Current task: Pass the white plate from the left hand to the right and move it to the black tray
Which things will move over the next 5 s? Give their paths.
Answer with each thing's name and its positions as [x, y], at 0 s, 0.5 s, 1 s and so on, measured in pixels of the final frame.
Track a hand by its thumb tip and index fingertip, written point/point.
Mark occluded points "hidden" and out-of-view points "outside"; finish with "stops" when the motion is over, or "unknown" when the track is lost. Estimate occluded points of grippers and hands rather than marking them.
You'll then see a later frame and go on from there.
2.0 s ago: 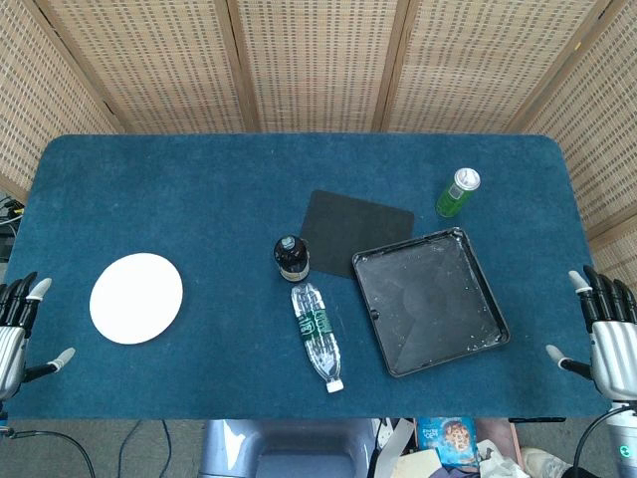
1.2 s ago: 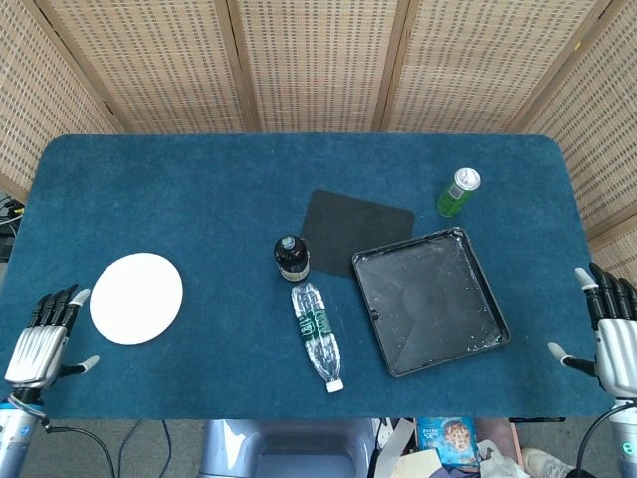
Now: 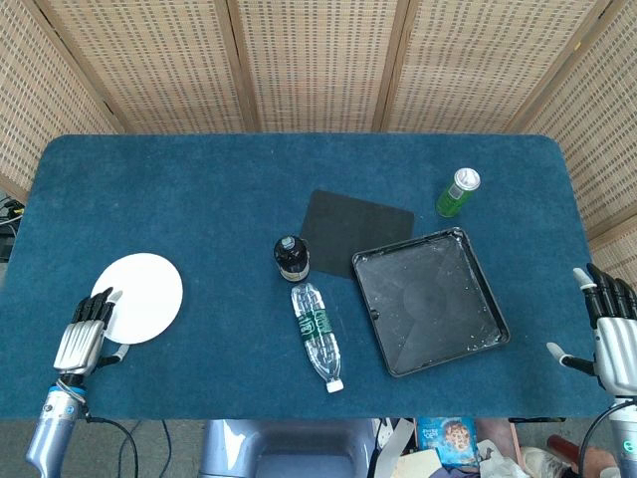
white plate: [136, 299] [135, 290] [142, 282] [180, 297] [243, 330] [275, 326] [277, 334] [244, 347] stops
left hand: [127, 343]/[121, 291] [120, 328]/[127, 305] [123, 304]/[128, 300] [155, 310]/[162, 307] [212, 342]/[220, 336] [240, 342]/[250, 317] [233, 352]/[249, 284] [185, 342]/[194, 270] [142, 322]/[140, 248] [103, 302]/[79, 226] [90, 293]/[59, 216]
right hand: [547, 344]/[574, 269] [546, 343]/[572, 268] [545, 343]/[571, 268] [543, 343]/[567, 268] [539, 342]/[561, 269] [534, 341]/[553, 268] [525, 341]/[539, 268] [516, 349]/[523, 277] [497, 356]/[493, 286] [417, 383]/[377, 334] [337, 405]/[279, 383]

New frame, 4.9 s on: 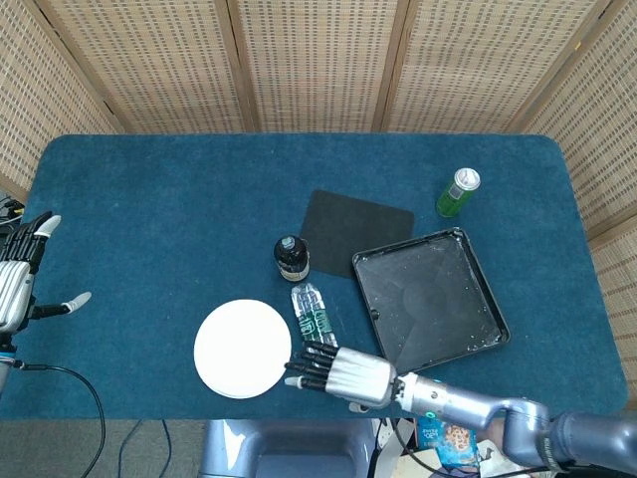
white plate: [242, 349] [242, 349] [242, 349] [242, 349] [234, 344] [229, 341] [231, 330] [263, 278] [376, 220] [443, 240] [444, 280]
left hand: [91, 294]/[60, 217] [86, 290]/[54, 213] [84, 288]/[52, 212] [85, 289]/[53, 212] [86, 289]/[54, 212] [86, 289]/[54, 212] [87, 291]/[56, 214] [93, 295]/[65, 218] [96, 297]/[69, 220] [101, 300]/[77, 223] [103, 302]/[80, 225]
right hand: [350, 407]/[286, 381] [284, 397]/[252, 388] [266, 387]/[245, 383] [258, 370]/[240, 363] [255, 361]/[239, 353] [253, 356]/[239, 349] [253, 342]/[240, 334] [291, 288]/[282, 280] [404, 238]/[397, 229] [468, 256]/[463, 247] [472, 297]/[465, 283]

